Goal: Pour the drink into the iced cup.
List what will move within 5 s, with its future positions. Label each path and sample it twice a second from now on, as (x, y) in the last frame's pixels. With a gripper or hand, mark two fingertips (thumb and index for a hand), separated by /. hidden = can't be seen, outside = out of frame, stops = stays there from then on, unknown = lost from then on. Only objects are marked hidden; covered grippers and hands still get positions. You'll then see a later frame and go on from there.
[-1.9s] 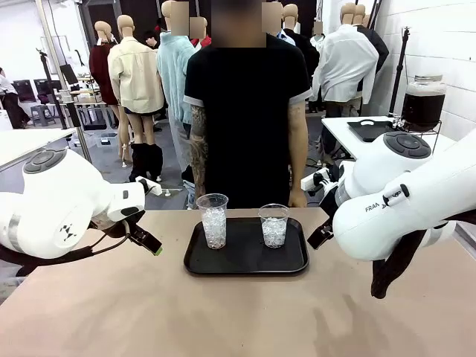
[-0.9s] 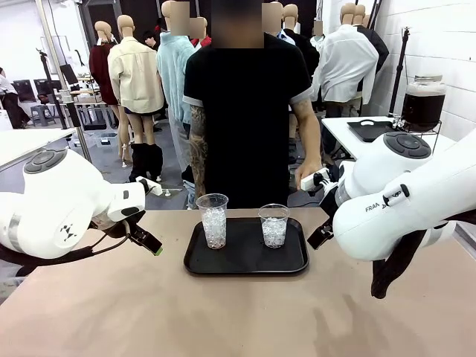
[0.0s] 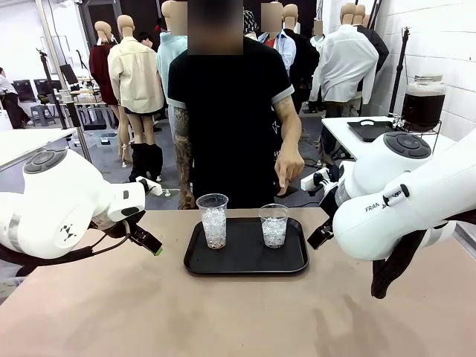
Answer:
hand on the left: (193, 208)/(187, 214) (194, 208)/(189, 213) (192, 206)/(187, 212) (201, 205)/(196, 211) stops
hand on the right: (280, 177)/(283, 187) (279, 177)/(280, 187) (275, 172)/(275, 183) (284, 170)/(285, 180) (287, 170)/(287, 180) (288, 170)/(288, 180) (287, 171)/(287, 181) (285, 172)/(286, 182) (284, 173)/(285, 183) stops
robot's right gripper: (337, 230)/(312, 247) (337, 230)/(312, 247) (337, 230)/(312, 247) (343, 214)/(323, 232) (337, 193)/(330, 213) (336, 192)/(329, 213) (319, 210)/(319, 227) (303, 222)/(303, 235) (292, 223)/(293, 234) (283, 221)/(283, 233) (279, 226)/(280, 238)

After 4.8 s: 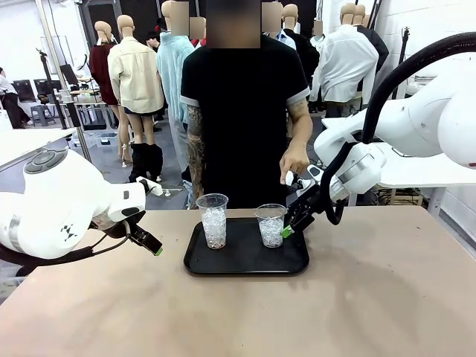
short clear plastic cup with ice: (271, 225) (272, 226) (272, 226) (272, 226) (272, 226) (271, 226) (271, 226) (271, 226) (275, 211) (283, 180) (287, 167)
hand on the right: (282, 173)/(282, 184) (281, 173)/(281, 184) (280, 173)/(280, 184) (280, 173)/(279, 184) (280, 173)/(278, 184) (280, 173)/(278, 184) (280, 173)/(278, 183) (280, 173)/(278, 183) (280, 172)/(279, 182) (275, 173)/(280, 183) (268, 174)/(281, 189)
robot's right gripper: (280, 224)/(281, 236) (277, 227)/(280, 239) (272, 227)/(276, 240) (270, 233)/(274, 245) (267, 231)/(271, 243) (266, 233)/(269, 242) (266, 233)/(269, 242) (266, 233)/(269, 242) (269, 222)/(271, 232) (281, 180)/(282, 191) (285, 166)/(284, 175)

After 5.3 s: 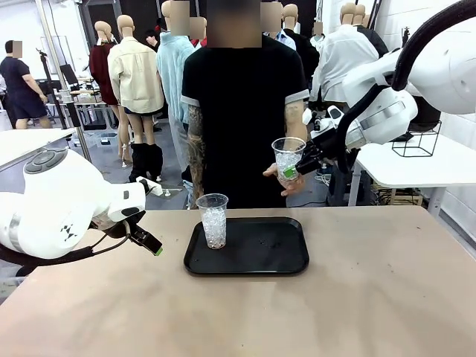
short clear plastic cup with ice: (289, 158) (289, 157) (289, 156) (288, 156) (284, 151) (279, 147) (278, 145) (281, 141) (284, 136) (309, 131) (350, 126)
hand on the left: (203, 205)/(199, 211) (204, 205)/(200, 211) (204, 205)/(200, 211) (204, 205)/(200, 211) (199, 206)/(194, 213) (193, 208)/(187, 213) (196, 204)/(190, 210) (209, 195)/(205, 202) (221, 186)/(219, 193) (273, 159)/(273, 166) (352, 121)/(355, 126)
hand on the right: (264, 174)/(282, 193) (271, 176)/(276, 185) (273, 176)/(278, 183) (272, 174)/(278, 181) (270, 168)/(279, 170) (266, 163)/(278, 162) (265, 161)/(277, 160) (268, 155)/(279, 155) (272, 149)/(281, 149) (299, 142)/(309, 141) (344, 133)/(353, 130)
robot's right gripper: (285, 166)/(284, 175) (285, 165)/(284, 174) (285, 164)/(285, 173) (305, 163)/(306, 176) (359, 192)/(354, 203) (429, 203)/(401, 200) outside/(466, 217) outside/(469, 207) outside/(471, 211) stops

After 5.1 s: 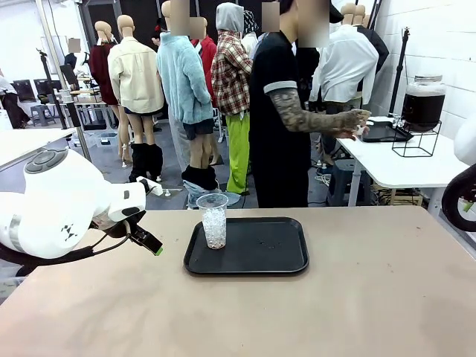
short clear plastic cup with ice: (358, 125) (379, 135) (387, 135) (388, 135) (388, 135) (389, 135) (389, 135) (389, 136) (389, 136) (389, 136) (384, 135)
hand on the left: (367, 114)/(371, 118) (393, 119)/(396, 123) (404, 112)/(406, 110) stops
hand on the right: (353, 131)/(362, 128) (373, 136)/(384, 133) (385, 135)/(392, 131) (386, 135)/(393, 130) (386, 135)/(393, 130) (387, 135)/(394, 131) (388, 135)/(394, 131) (388, 136)/(394, 131) (388, 136)/(394, 131) (388, 136)/(394, 132) (383, 135)/(389, 131)

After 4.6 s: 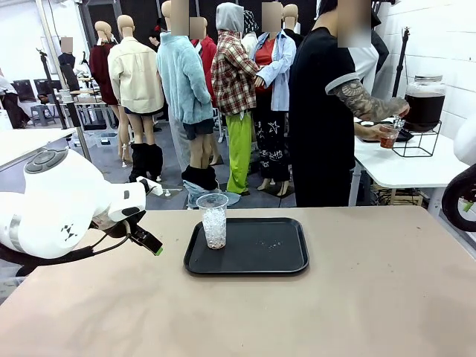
short clear plastic cup with ice: (389, 136) (383, 135) (377, 134) (371, 133) (373, 121) stops
hand on the left: (403, 114)/(407, 111) (403, 114)/(407, 111) (404, 114)/(407, 111) (404, 115)/(407, 111) (390, 135)/(386, 143) (373, 152)/(366, 163) (355, 163)/(349, 173) (307, 182)/(301, 190) (248, 201)/(243, 208) (230, 199)/(226, 208) (213, 198)/(208, 207)
hand on the right: (388, 136)/(394, 132) (381, 135)/(388, 131) (374, 134)/(382, 130) (367, 133)/(376, 129) (372, 121)/(377, 118) (371, 117)/(375, 114) (359, 116)/(362, 112) (338, 142)/(340, 141) (314, 180)/(317, 184) (305, 190)/(309, 195) (297, 200)/(302, 206)

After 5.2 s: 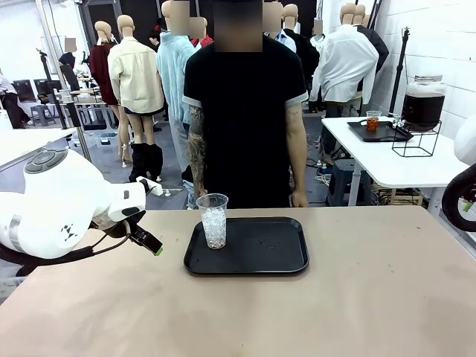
hand on the left: (206, 198)/(202, 207) (204, 199)/(200, 207) (194, 194)/(189, 200) (185, 160)/(178, 166) (194, 167)/(190, 175) (199, 172)/(196, 181) (198, 171)/(195, 181) (197, 171)/(194, 181) (198, 168)/(195, 177) stops
robot's left gripper: (160, 253)/(138, 239) (160, 253)/(138, 239) (160, 253)/(138, 239) (160, 253)/(138, 239) (160, 253)/(138, 239) (160, 253)/(138, 239) (160, 253)/(138, 239) (161, 253)/(139, 238) (165, 227)/(155, 209) (164, 223)/(165, 207) (167, 223)/(168, 208)

